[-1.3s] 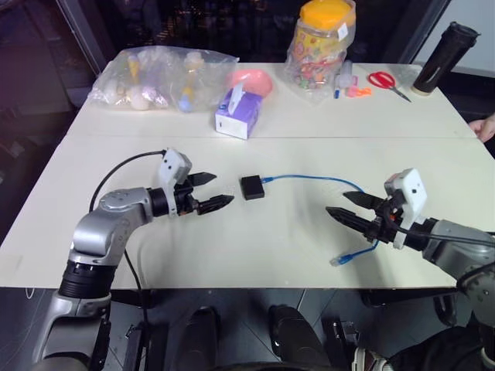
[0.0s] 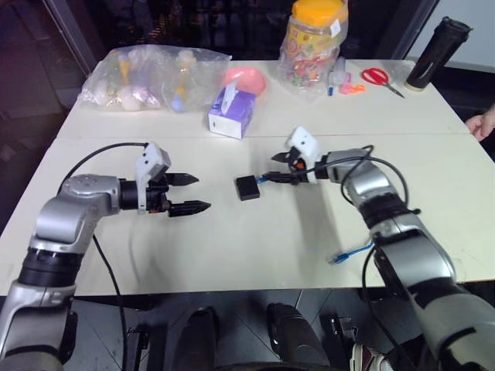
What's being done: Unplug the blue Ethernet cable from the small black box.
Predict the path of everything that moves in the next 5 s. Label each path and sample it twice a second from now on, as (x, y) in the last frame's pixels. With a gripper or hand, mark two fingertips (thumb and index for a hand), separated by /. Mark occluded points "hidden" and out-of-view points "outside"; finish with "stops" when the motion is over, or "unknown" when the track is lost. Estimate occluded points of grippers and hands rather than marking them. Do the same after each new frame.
small black box: (247, 188) (246, 185) (254, 151) (265, 120) (265, 124) (254, 111) (260, 112) (266, 112) (270, 114) (273, 125) (277, 136)
blue Ethernet cable: (345, 184) (345, 186) (351, 175) (358, 163) (358, 164) (349, 154) (360, 148) (372, 143) (388, 145) (402, 165) (417, 185)
left gripper: (211, 205)/(200, 180) (212, 205)/(197, 182) (232, 157)/(218, 142) (264, 124)/(254, 114) (262, 120)/(257, 116) (253, 111)/(249, 108) (259, 110)/(255, 108) (266, 109)/(261, 108) (271, 109)/(265, 109) (276, 123)/(270, 121) (280, 136)/(274, 132)
right gripper: (262, 175)/(271, 158) (258, 183)/(263, 172) (269, 149)/(272, 143) (283, 116)/(285, 111) (283, 121)/(285, 115) (288, 123)/(308, 122) (287, 114)/(301, 113) (286, 104)/(294, 104) (288, 102)/(292, 100) (304, 123)/(309, 120) (320, 144)/(325, 141)
human hand: (466, 123)/(476, 141) (461, 123)/(472, 140) (463, 121)/(473, 139) (463, 119)/(473, 136) (463, 120)/(473, 136) (465, 123)/(475, 139) (465, 123)/(475, 139) (466, 123)/(476, 139) (467, 124)/(477, 139) (471, 125)/(481, 141) (476, 126)/(486, 142)

